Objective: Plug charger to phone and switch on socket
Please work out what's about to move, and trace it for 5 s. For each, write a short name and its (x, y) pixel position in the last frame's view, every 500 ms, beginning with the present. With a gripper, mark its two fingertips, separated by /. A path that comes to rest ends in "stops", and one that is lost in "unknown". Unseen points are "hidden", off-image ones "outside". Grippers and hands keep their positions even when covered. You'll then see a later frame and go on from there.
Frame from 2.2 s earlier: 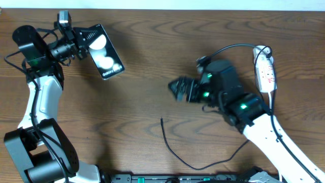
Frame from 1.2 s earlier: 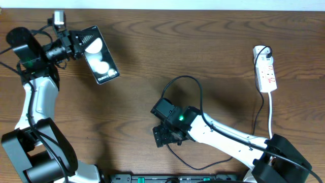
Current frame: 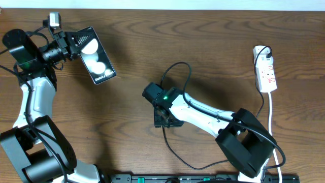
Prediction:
black Galaxy phone: (96, 55) (96, 55) (95, 55) (95, 55) (95, 55) (95, 55) (94, 55) (89, 56) (88, 52) (96, 44) (102, 40)
black charging cable: (241, 147) (241, 147) (241, 147) (241, 147) (241, 147) (241, 147) (234, 146) (217, 138) (217, 130) (214, 124) (213, 123)
robot's left gripper: (94, 36)/(94, 35) (94, 36)/(94, 35) (93, 35)/(93, 35) (92, 35)/(92, 35) (92, 35)/(92, 35) (92, 36)/(92, 35) (92, 35)/(92, 35) (81, 36)/(81, 36) (84, 35)/(84, 34) (93, 21)/(93, 21) (95, 18)/(95, 18)
robot's right gripper: (160, 123)/(172, 123) (160, 124)/(170, 124) (161, 123)/(168, 123) (161, 122)/(164, 122) (162, 123)/(164, 123) (163, 124)/(164, 124) (153, 124)/(153, 124) (130, 115)/(130, 115) (131, 84)/(131, 84) stops

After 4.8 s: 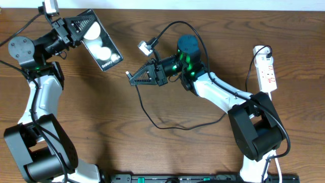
black Galaxy phone: (100, 40) (106, 40) (111, 41) (112, 42) (113, 42) (114, 43) (114, 42) (117, 44) (118, 43) stops
robot's left gripper: (95, 18)/(95, 18) (103, 19)/(103, 18) (107, 19)/(107, 19) (110, 20)/(110, 20) (112, 21)/(112, 21) (112, 21)/(112, 21) (112, 21)/(112, 20) (119, 23)/(119, 23) (119, 23)/(119, 22) stops
robot's right gripper: (131, 81)/(131, 81) (131, 82)/(131, 82) (130, 82)/(130, 82) (130, 81)/(130, 81) (130, 80)/(130, 80) (129, 80)/(129, 80) (129, 79)/(129, 79) (129, 80)/(129, 80) (131, 76)/(131, 76) (131, 75)/(131, 75) (131, 73)/(131, 73)

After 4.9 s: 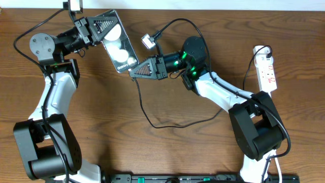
black Galaxy phone: (118, 41) (117, 40) (118, 40) (114, 43) (110, 45) (108, 43) (109, 44) (109, 44) (110, 45) (112, 45) (113, 46)
robot's left gripper: (118, 21)/(118, 21) (118, 20)/(117, 20) (118, 20)/(118, 20) (122, 27)/(122, 26) (109, 24)/(109, 24) (107, 22)/(107, 22) (109, 23)/(109, 23) (110, 24)/(110, 24) (112, 24)/(112, 24) (114, 25)/(114, 25) (115, 27)/(115, 27)
robot's right gripper: (131, 73)/(131, 73) (131, 71)/(131, 71) (132, 70)/(131, 70) (133, 64)/(133, 62) (134, 66)/(133, 63) (124, 81)/(124, 80) stops

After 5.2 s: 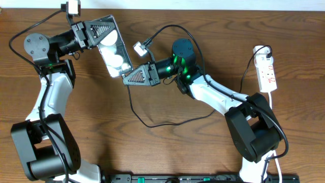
black Galaxy phone: (113, 46) (114, 49) (112, 52) (89, 50) (94, 59) (113, 84) (117, 95) (116, 100) (115, 104) (115, 106) (116, 107)
black charging cable: (206, 117) (207, 117) (206, 116) (196, 110) (200, 111) (220, 127) (225, 132) (225, 133) stops
robot's left gripper: (115, 27)/(115, 27) (117, 28)/(117, 28) (117, 31)/(117, 31) (86, 29)/(86, 29) (92, 39)/(92, 39) (110, 70)/(110, 69) (112, 82)/(113, 82) (110, 89)/(111, 89) (110, 95)/(110, 94) (108, 97)/(111, 94) (107, 99)/(113, 91)
robot's right gripper: (125, 81)/(125, 81) (125, 79)/(125, 78) (128, 75)/(128, 72) (139, 71)/(147, 77) (162, 76)/(180, 81) (171, 68)/(193, 72) stops

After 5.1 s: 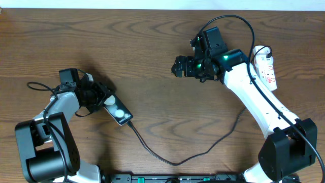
black charging cable: (227, 135) (229, 136) (230, 138) stops
robot's left gripper: (107, 99)/(114, 91) (107, 104)/(116, 92) (107, 108)/(118, 94) (106, 112)/(118, 97) (99, 121)/(113, 106) (87, 79)/(107, 69) (84, 76)/(106, 68) stops
robot's right gripper: (173, 69)/(195, 72) (173, 69)/(195, 72) (173, 69)/(195, 72) (173, 69)/(195, 72) (173, 69)/(195, 72) (174, 70)/(196, 73) (179, 62)/(203, 64) (259, 33)/(287, 42) (295, 58)/(323, 68) (269, 71)/(290, 75) (259, 72)/(276, 77)

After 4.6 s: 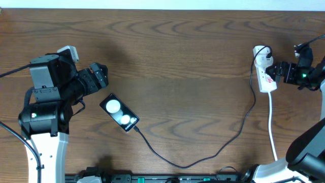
robot's right gripper: (267, 70)/(287, 73) (260, 69)/(278, 74) (267, 55)/(286, 58) (260, 61)/(277, 63) (256, 60)/(273, 62) (255, 62)/(272, 64) (253, 65)/(270, 68) (253, 63)/(269, 66) (251, 63)/(269, 65) (250, 65)/(267, 69) (255, 64)/(275, 66)

